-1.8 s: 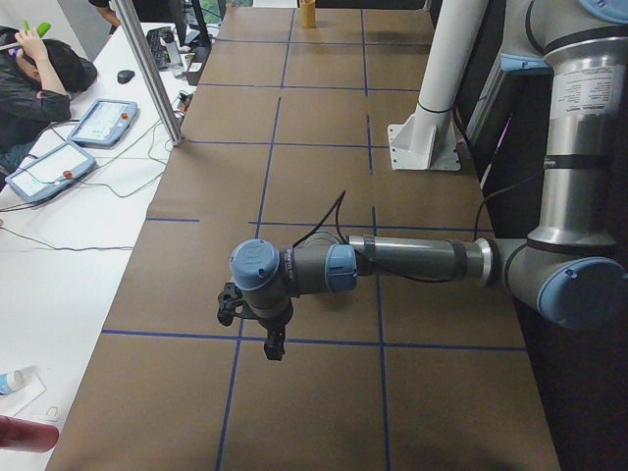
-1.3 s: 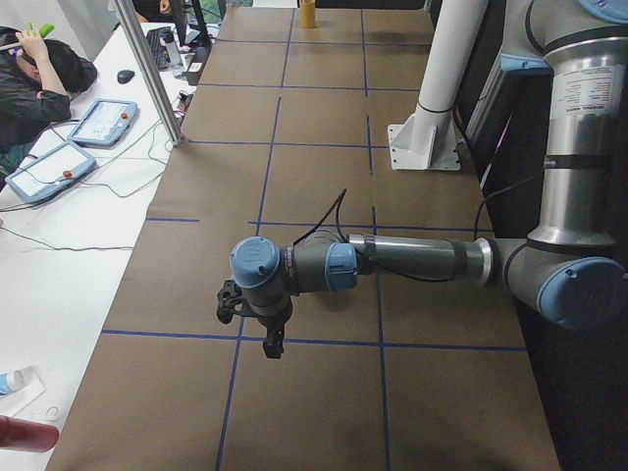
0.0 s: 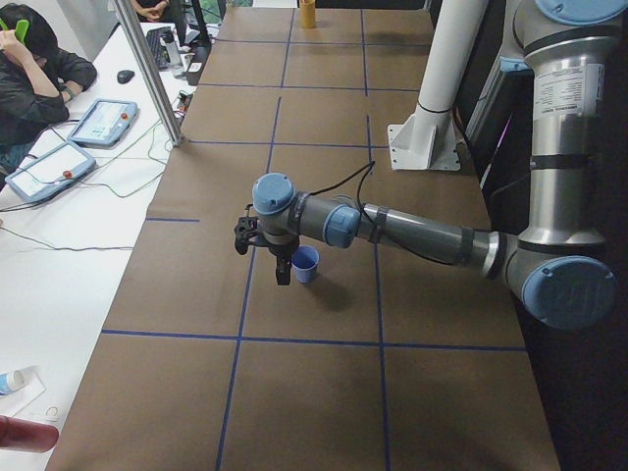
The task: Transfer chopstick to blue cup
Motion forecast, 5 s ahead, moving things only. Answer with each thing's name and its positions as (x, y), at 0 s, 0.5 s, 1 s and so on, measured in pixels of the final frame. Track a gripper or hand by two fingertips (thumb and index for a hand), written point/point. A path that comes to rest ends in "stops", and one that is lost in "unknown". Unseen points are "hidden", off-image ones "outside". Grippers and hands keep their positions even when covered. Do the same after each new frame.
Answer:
blue cup: (305, 264) (305, 264) (305, 264) (305, 260) (303, 251) (304, 211) (305, 165) (305, 133) stops
hand on the left: (15, 34)/(6, 30) (37, 39)/(36, 40) (59, 43)/(67, 49) (71, 46)/(83, 55) stops
hand on the right: (65, 90)/(62, 97) (67, 80)/(65, 89) (70, 69)/(67, 82) (72, 64)/(69, 78) stops
robot's left gripper: (287, 280)/(289, 250) (293, 282)/(295, 254) (299, 286)/(300, 259) (300, 281)/(301, 263) (300, 263)/(300, 261) (291, 206)/(291, 205) (300, 150)/(300, 149) (307, 137)/(307, 136) (307, 136)/(307, 135) (308, 138)/(306, 129) (295, 130)/(292, 112)

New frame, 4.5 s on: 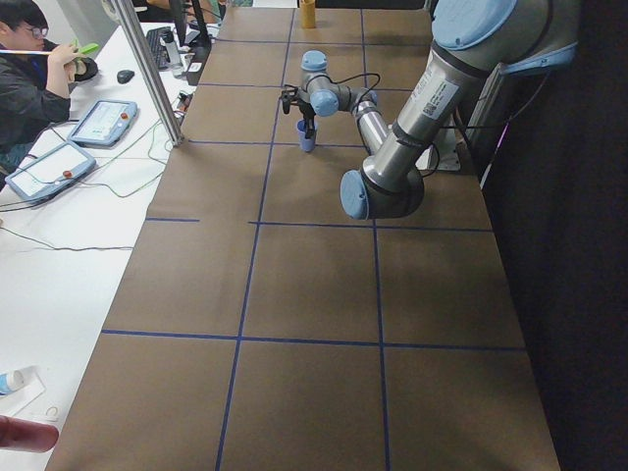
robot's left gripper: (308, 138)/(306, 130) (296, 131)/(294, 113) (276, 128)/(277, 109) (266, 137)/(269, 117) (266, 135)/(270, 115) (266, 135)/(270, 114) (266, 135)/(270, 115) (267, 135)/(270, 114) (269, 134)/(273, 113) (272, 135)/(276, 115) (268, 149)/(273, 128)

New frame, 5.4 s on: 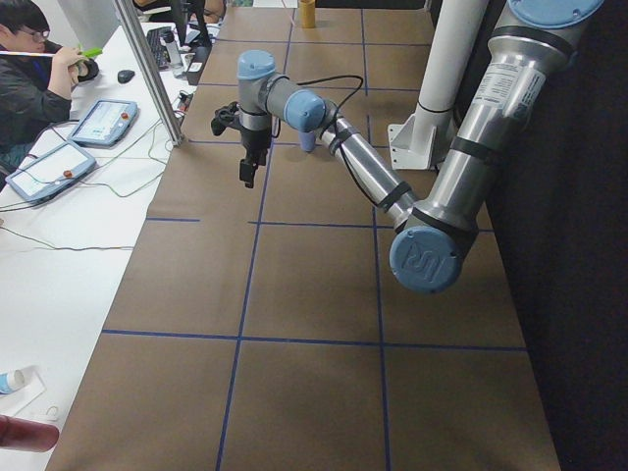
pink chopstick: hidden (284, 45) (288, 64) (293, 85) (297, 107) (298, 114) (298, 118) stops
robot's left gripper: (250, 186)/(262, 166) (231, 231)/(248, 209) (231, 244)/(249, 221) (232, 247)/(249, 224) (232, 249)/(249, 225) (232, 248)/(249, 225) (231, 249)/(248, 225) (233, 257)/(249, 232) (248, 300)/(264, 270) (261, 335)/(275, 302) (271, 349)/(283, 315)
robot's right gripper: outside (267, 16)/(268, 16) (273, 58)/(274, 57) (274, 79)/(274, 77) (282, 89)/(282, 88) (287, 96)/(289, 90) (285, 79)/(291, 67) (288, 32)/(288, 22) (298, 7)/outside (307, 4)/outside (311, 4)/outside

